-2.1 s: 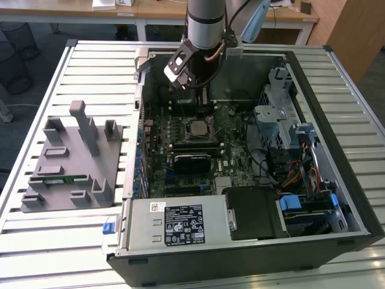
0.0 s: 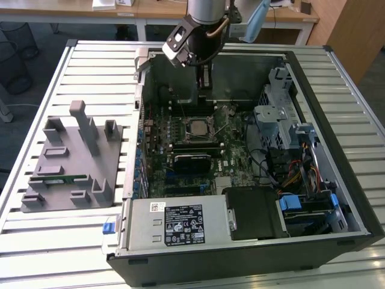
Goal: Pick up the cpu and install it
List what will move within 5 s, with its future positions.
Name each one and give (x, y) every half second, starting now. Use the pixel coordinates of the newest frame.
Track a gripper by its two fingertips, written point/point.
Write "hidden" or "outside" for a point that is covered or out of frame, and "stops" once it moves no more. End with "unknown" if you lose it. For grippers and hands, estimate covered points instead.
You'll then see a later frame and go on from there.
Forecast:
black robot gripper: (200, 104)/(200, 107) (205, 105)/(205, 108) (210, 106)/(210, 109) (215, 107)/(215, 110) (219, 108)/(219, 110) (223, 108)/(223, 111) (226, 108)/(226, 111) (229, 109)/(229, 111) (232, 109)/(232, 111) stops

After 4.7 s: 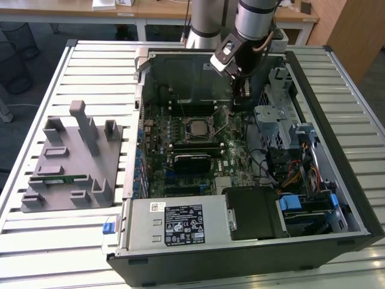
metal CPU socket retention frame: (218, 122) (218, 121) (217, 120) (216, 119) (215, 119) (214, 118) (212, 118) (211, 118) (210, 118) (209, 118) (207, 119)
black robot gripper: (236, 110)/(236, 112) (234, 112)/(234, 114) (231, 114)/(231, 116) (228, 115)/(228, 117) (224, 116)/(224, 118) (222, 116)/(222, 119) (220, 117)/(220, 120) (218, 118)/(218, 121) (216, 119)/(216, 122) (213, 120)/(213, 123) (209, 121)/(209, 124)

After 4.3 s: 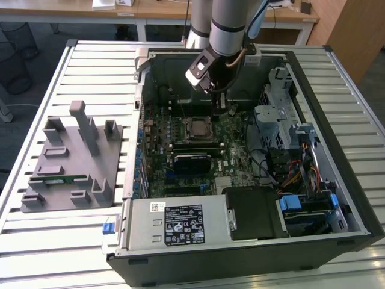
metal CPU socket retention frame: (209, 118) (207, 118) (206, 119) (205, 119) (204, 119) (203, 120) (201, 122) (199, 125) (198, 127) stops
black robot gripper: (215, 120)/(215, 122) (211, 121)/(211, 123) (208, 122)/(208, 124) (206, 122)/(206, 125) (204, 123)/(204, 125) (203, 123)/(203, 126) (197, 124)/(197, 127) (194, 125)/(194, 127) stops

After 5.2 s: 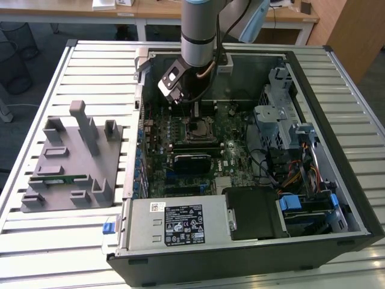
black robot gripper: (193, 128)/(193, 130) (193, 125)/(193, 127) (194, 124)/(194, 126) (196, 124)/(196, 126) (197, 124)/(197, 126) (197, 123)/(197, 126) (198, 123)/(198, 126) (198, 123)/(198, 125) (198, 123)/(198, 125) (199, 121)/(199, 123) (199, 116)/(199, 119)

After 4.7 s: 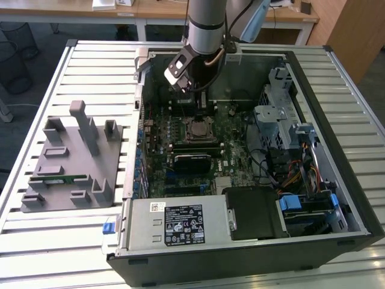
black robot gripper: (199, 119)/(199, 122) (199, 114)/(199, 117) (199, 110)/(199, 113) (199, 107)/(199, 109) (199, 107)/(199, 109) (199, 107)/(199, 109) (199, 107)/(200, 109) (199, 107)/(200, 109) (199, 108)/(200, 110) stops

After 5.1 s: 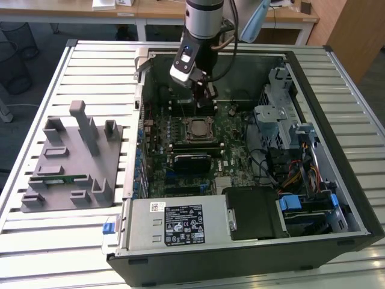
black robot gripper: (199, 111)/(201, 113) (199, 111)/(201, 113) (199, 111)/(201, 113) (199, 112)/(201, 113) (199, 112)/(202, 113) (199, 112)/(202, 113) (199, 111)/(202, 112) (199, 108)/(201, 108) (199, 104)/(201, 105) stops

